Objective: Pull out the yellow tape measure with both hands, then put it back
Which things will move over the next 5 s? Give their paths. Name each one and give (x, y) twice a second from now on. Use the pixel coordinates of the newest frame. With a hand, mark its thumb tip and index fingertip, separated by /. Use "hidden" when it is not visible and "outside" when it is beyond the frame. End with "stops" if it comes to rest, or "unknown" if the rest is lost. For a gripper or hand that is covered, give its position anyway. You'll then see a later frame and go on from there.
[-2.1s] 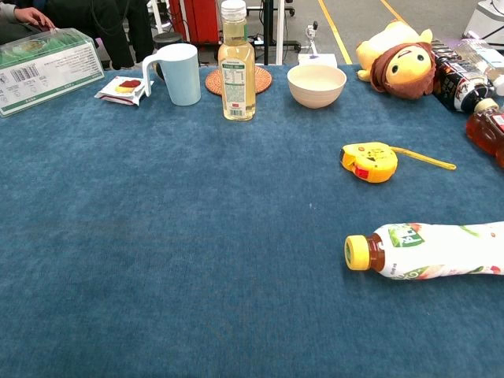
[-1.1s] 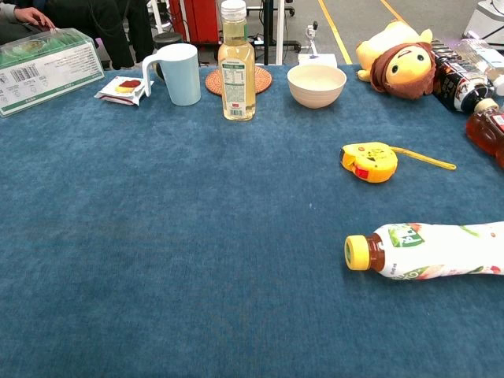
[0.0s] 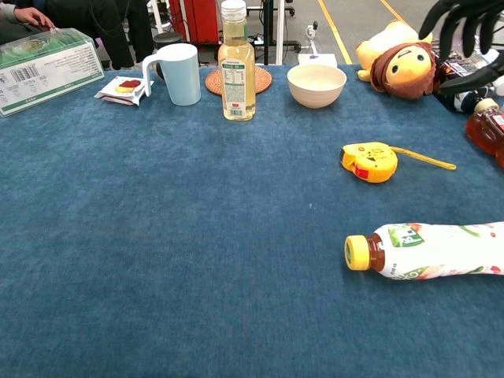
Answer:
yellow tape measure: (373, 161) (373, 161) (373, 161) (373, 161) (373, 161) (373, 162) (375, 162) (380, 155) (383, 144) (385, 135) (389, 131)
left robot hand: outside outside outside outside outside outside outside outside outside (134, 132)/(138, 115) (208, 117)/(225, 94)
right robot hand: (441, 89)/(421, 37) (389, 120)/(370, 81) (380, 150)/(360, 111) (379, 163)/(361, 125) (374, 175)/(359, 138) (373, 181)/(360, 144) (376, 183)/(363, 146) (381, 177)/(368, 138) (385, 169)/(370, 124) (388, 162)/(370, 112) (390, 159)/(374, 108)

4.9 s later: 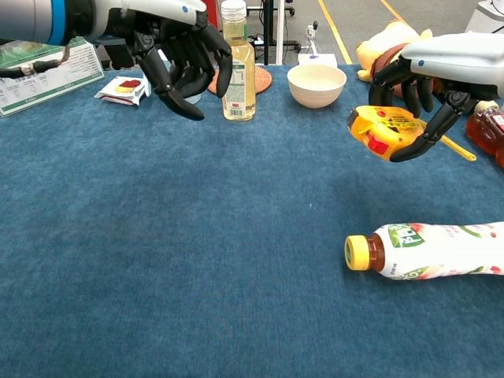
yellow tape measure: (390, 132) (383, 130) (366, 124) (357, 127) (356, 128) (353, 124) (353, 124) (352, 124) (346, 118) (348, 113) (351, 112)
left robot hand: (202, 117)/(220, 94) (234, 113)/(245, 91) (264, 126)/(271, 105) (280, 123)/(282, 106) (275, 112)/(275, 95) (277, 107)/(273, 91) (291, 93)/(280, 83) (289, 102)/(293, 87) (300, 104)/(307, 86) (309, 105)/(313, 85) (308, 101)/(307, 91)
right robot hand: (391, 159)/(375, 109) (385, 158)/(369, 106) (367, 154)/(351, 100) (358, 157)/(342, 102) (358, 158)/(342, 103) (354, 154)/(339, 99) (354, 154)/(339, 99) (352, 154)/(338, 99) (346, 148)/(332, 91) (347, 143)/(334, 86) (350, 143)/(338, 87)

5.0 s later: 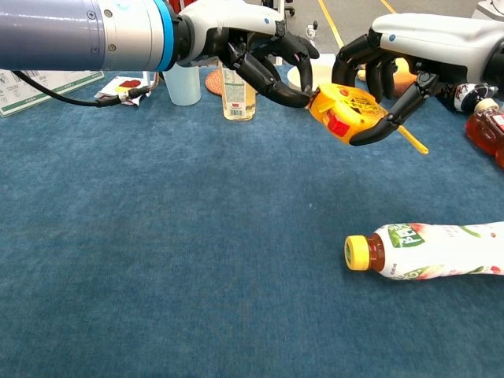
yellow tape measure: (351, 112) (352, 110) (351, 109) (349, 107) (346, 103) (347, 102) (354, 107) (371, 118) (390, 132) (396, 143) (397, 147)
left robot hand: (308, 101)/(307, 91) (300, 101)/(303, 91) (296, 98)/(303, 89) (300, 92)/(304, 84) (303, 88)/(305, 81) (303, 84)/(303, 77) (295, 86)/(295, 78) (267, 95)/(267, 86) (221, 112)/(222, 103) (165, 131)/(166, 122) (115, 150)/(116, 142)
right robot hand: (350, 143)/(338, 87) (351, 140)/(339, 84) (351, 139)/(339, 83) (348, 137)/(337, 80) (345, 134)/(335, 77) (345, 133)/(335, 75) (353, 137)/(343, 80) (381, 148)/(367, 94) (413, 161)/(395, 110) (430, 172)/(409, 122) (441, 176)/(418, 126)

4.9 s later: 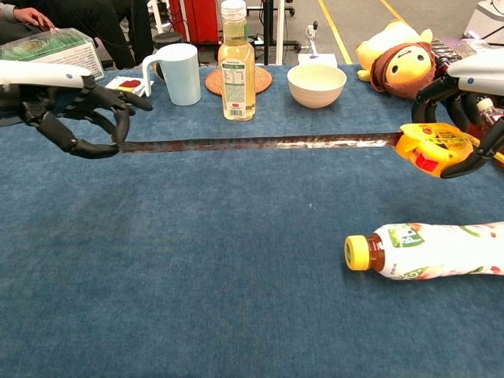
yellow tape measure: (398, 147) (396, 148) (394, 147) (389, 141) (399, 140) (403, 147) (400, 156) (398, 169) (396, 175) stops
left robot hand: (117, 150)/(118, 142) (106, 150)/(107, 142) (121, 146)/(122, 137) (195, 137)/(197, 127) (245, 136)/(265, 104) (211, 124)/(247, 75) (155, 109)/(196, 56) (122, 107)/(164, 51) (76, 107)/(113, 54) outside outside
right robot hand: (441, 176)/(418, 126) (441, 177)/(419, 127) (435, 176)/(413, 126) (416, 170)/(395, 119) (407, 168)/(388, 116) (403, 173)/(385, 124) (400, 180)/(384, 136) (403, 181)/(375, 128) (423, 146)/(410, 103) (463, 116)/(479, 85) outside

